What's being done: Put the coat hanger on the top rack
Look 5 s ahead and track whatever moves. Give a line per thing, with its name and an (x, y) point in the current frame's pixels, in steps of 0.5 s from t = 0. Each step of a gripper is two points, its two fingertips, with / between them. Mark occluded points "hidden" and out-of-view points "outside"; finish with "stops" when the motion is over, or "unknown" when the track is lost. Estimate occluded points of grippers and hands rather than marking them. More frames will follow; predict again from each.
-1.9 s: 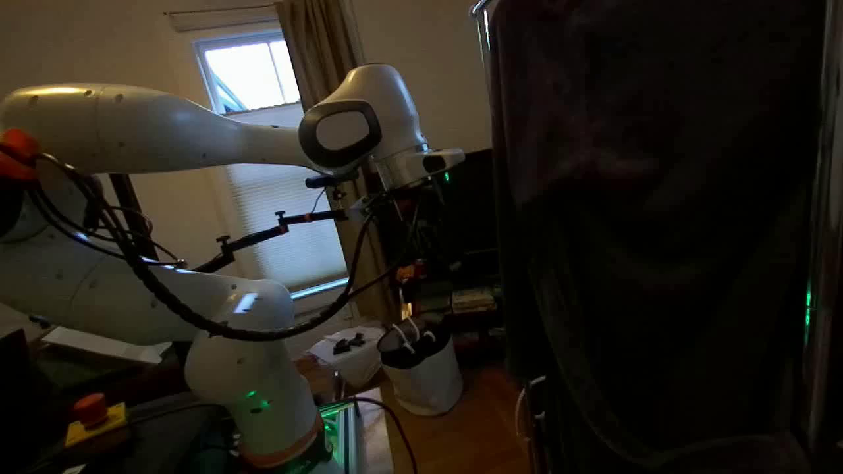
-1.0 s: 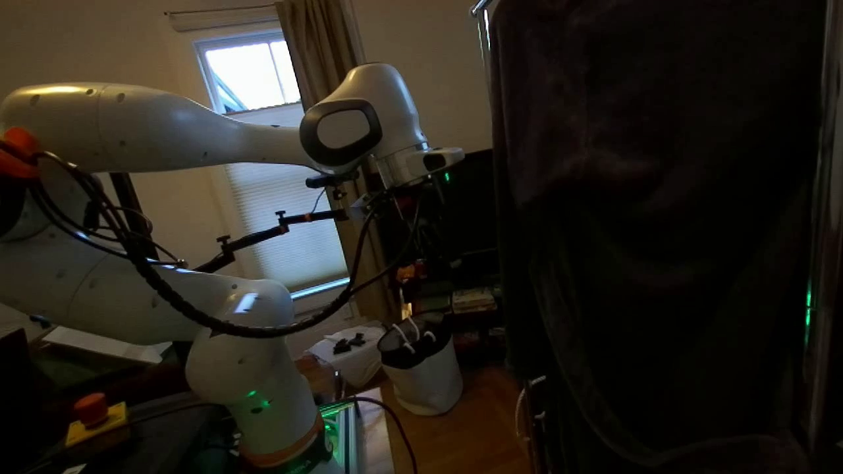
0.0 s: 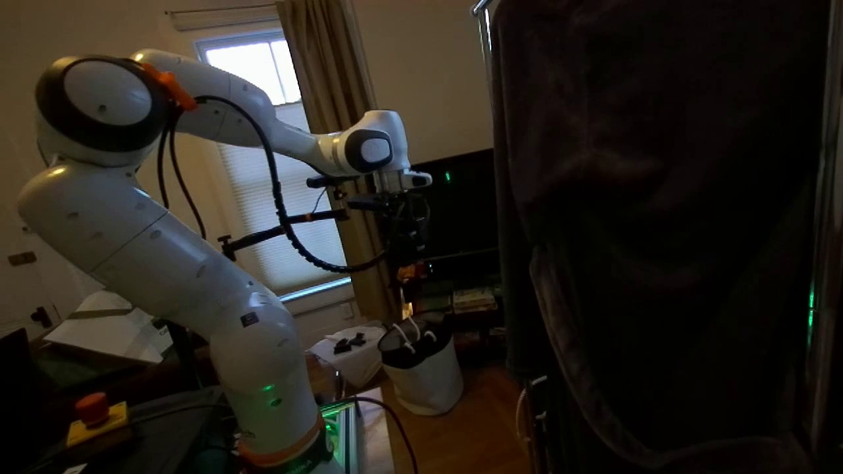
gripper: (420, 259)/(397, 255) (422, 259)/(399, 254) (421, 277)/(403, 269) (409, 339)/(403, 327) (408, 346)/(405, 334) (416, 339)/(416, 324) (424, 339)/(426, 324) (439, 346)/(441, 331) (449, 369)/(450, 354) (461, 361)/(462, 346) (476, 362)/(477, 354)

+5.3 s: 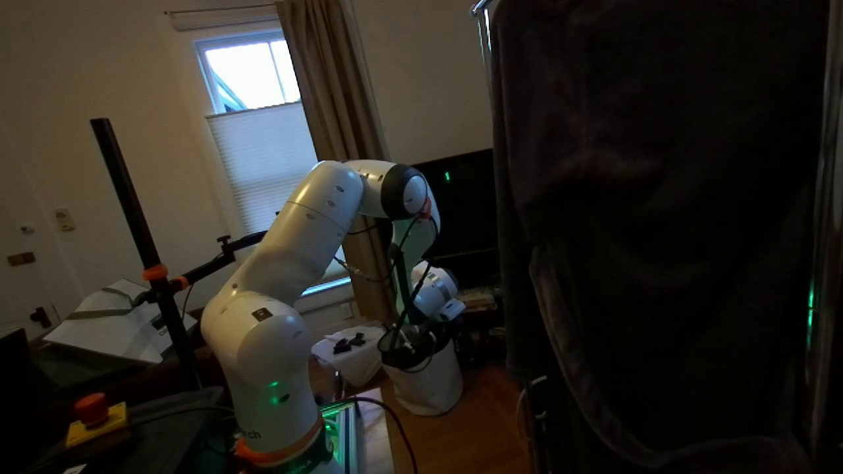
black coat hanger: (421, 354) (424, 351) (438, 337) (467, 344) (466, 347) (459, 346) (456, 335) (457, 333) (457, 331) (455, 322) (452, 302)
gripper: (477, 365)/(478, 361) (479, 359)/(479, 358) (471, 349)/(471, 347) (456, 365)/(457, 364) (418, 386)/(418, 385) (404, 374)/(404, 372) (415, 353)/(415, 352) (415, 354)/(415, 353) (418, 354)/(419, 353) (414, 351)/(414, 349) (404, 326)/(404, 325)

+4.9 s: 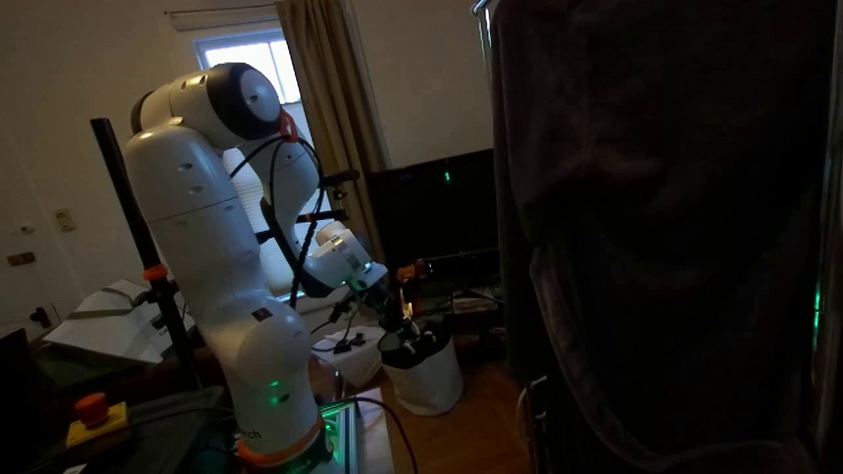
black coat hanger: (452, 313) (452, 272) (469, 239) (481, 207) (481, 143) (486, 97) (487, 68) (484, 62) (487, 56) (492, 49) (495, 45)
gripper: (408, 335)/(408, 334) (403, 293)/(403, 292) (439, 265)/(439, 263) (459, 253)/(458, 252) (465, 202)/(464, 202) (486, 152)/(484, 152) (489, 123)/(488, 123) (478, 118)/(477, 118) (495, 106)/(493, 106) (500, 104)/(498, 104) (497, 97)/(484, 99)

